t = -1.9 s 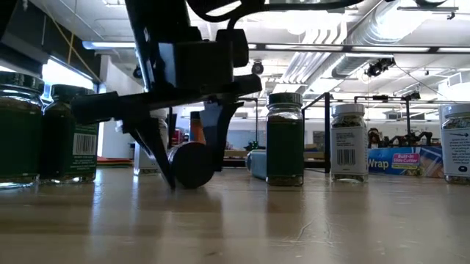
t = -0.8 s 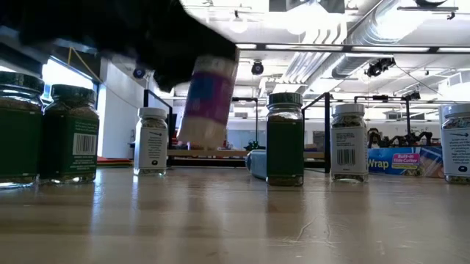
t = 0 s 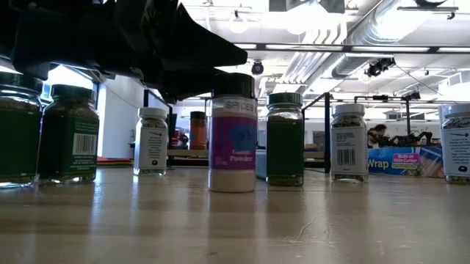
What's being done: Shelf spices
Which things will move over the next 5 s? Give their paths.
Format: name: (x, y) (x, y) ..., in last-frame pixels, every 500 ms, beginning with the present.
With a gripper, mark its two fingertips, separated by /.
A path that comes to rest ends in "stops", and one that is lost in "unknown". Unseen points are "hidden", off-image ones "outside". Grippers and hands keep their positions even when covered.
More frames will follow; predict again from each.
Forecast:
purple-label garlic powder bottle: (233, 133) (233, 133) (233, 133) (233, 133) (233, 133) (233, 133) (219, 90) (197, 85) (199, 103) (199, 111) (196, 126)
robot's left gripper: (240, 83)/(246, 63) (246, 57)/(246, 44) (246, 59)/(251, 35) (245, 83)/(249, 64) (240, 97)/(242, 83) (241, 102)/(244, 91) (226, 60)/(231, 52) (199, 73)/(207, 74) (201, 87)/(211, 87) (190, 96)/(200, 94) (193, 112)/(204, 111)

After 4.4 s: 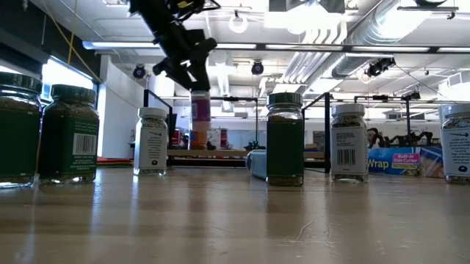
purple-label garlic powder bottle: (200, 107) (197, 125) stops
robot's left gripper: (197, 92)/(208, 90) (194, 112)/(204, 110) (191, 112)/(204, 111) (195, 107)/(208, 107) (199, 84)/(207, 82) (190, 110)/(193, 111) (190, 102)/(193, 103) (187, 53)/(190, 51) (143, 16)/(142, 7) (83, 50)/(84, 49) (69, 73)/(78, 74)
robot's right gripper: outside outside outside outside outside outside outside outside/(382, 20) outside/(319, 14) stops

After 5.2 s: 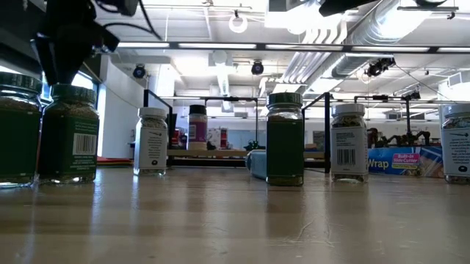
orange spice bottle with black cap: hidden hidden hidden hidden (186, 81) (198, 115) (195, 120) (192, 125) stops
robot's left gripper: (53, 86)/(64, 90) (52, 114)/(64, 118) (55, 118)/(61, 120) (112, 53)/(121, 43) (191, 72)/(199, 67) (192, 102)/(201, 102) (192, 103)/(201, 104) (189, 104)/(199, 106) (189, 86)/(199, 88) (175, 31)/(185, 28) (162, 83)/(170, 81)
robot's right gripper: outside/(321, 13) outside/(321, 14) outside/(321, 14) outside/(321, 14) outside/(323, 15) outside/(325, 13) outside/(330, 9) outside/(330, 8) outside/(330, 8) (261, 19)/(260, 29) (224, 75)/(227, 78)

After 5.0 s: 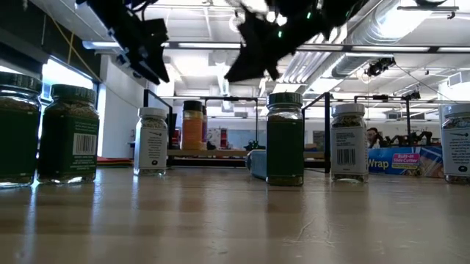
robot's left gripper: (161, 84)/(169, 83) (162, 83)/(170, 81) (170, 74)/(178, 72) (171, 74)/(179, 72) (171, 74)/(179, 72) (174, 73)/(181, 70) (173, 69)/(179, 67) stops
robot's right gripper: (225, 80)/(228, 82) (215, 119)/(215, 119) (207, 128)/(207, 128) (207, 128)/(207, 128) (205, 126)/(205, 126) (206, 118)/(206, 118) (197, 128)/(197, 128) (189, 130)/(189, 130) (188, 126)/(188, 126) (190, 126)/(190, 126) (189, 117)/(189, 117)

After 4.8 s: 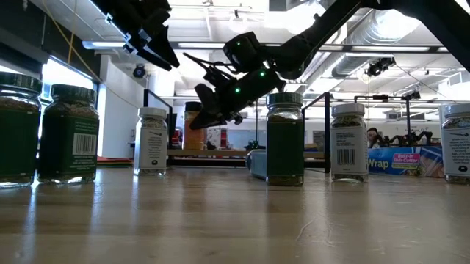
white-capped spice jar: (461, 144) (461, 144) (461, 144) (461, 144) (461, 144) (461, 144) (457, 140) (437, 120) (307, 84) (259, 112) (250, 128)
white-capped spice jar with barcode: (349, 143) (349, 143) (349, 143) (349, 143) (349, 143) (349, 143) (349, 143) (349, 143) (324, 142) (314, 160) (314, 165)
square jar of brown spice: (265, 164) (265, 164) (265, 164) (265, 164) (265, 164) (265, 164) (265, 164) (265, 164) (265, 164) (247, 165) (243, 165)
robot's left gripper: (173, 69)/(180, 67) (174, 67)/(180, 64) (174, 69)/(181, 65) (181, 71)/(188, 64) (183, 70)/(190, 63) (185, 77)/(191, 70) (185, 78)/(192, 72) (187, 76)/(194, 68) (188, 74)/(195, 67) (180, 81)/(186, 74) (180, 81)/(186, 74)
robot's right gripper: (190, 126)/(190, 126) (207, 81)/(207, 81) (291, 8)/(291, 8) (313, 54)/(313, 54) (435, 38)/(412, 48) outside/(449, 102) outside/(443, 129) (460, 110)/(433, 113) (295, 57)/(289, 60) (256, 102)/(254, 102) (246, 118)/(245, 118)

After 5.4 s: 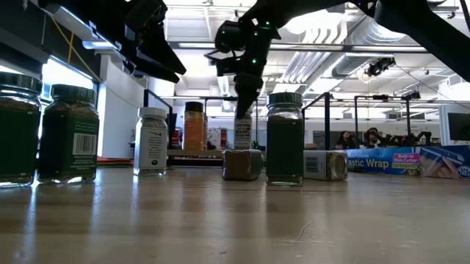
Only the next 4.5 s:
white-capped spice jar: (243, 128) (243, 128) (240, 128) (238, 128) (233, 129) stops
robot's left gripper: (180, 81)/(186, 73) (180, 81)/(185, 74) (172, 80)/(178, 74) (175, 77)/(182, 71) (175, 77)/(182, 72) (175, 78)/(182, 72) (176, 77)/(183, 71) (182, 69)/(189, 62) (230, 51)/(232, 48) (237, 94)/(237, 94)
robot's right gripper: (239, 117)/(238, 116) (249, 71)/(246, 75) (268, 92)/(270, 96) (250, 126)/(257, 128) (230, 129)/(240, 131) (226, 129)/(237, 130) (222, 120)/(231, 121) (225, 97)/(233, 96) (290, 67)/(296, 72) (311, 86)/(319, 95)

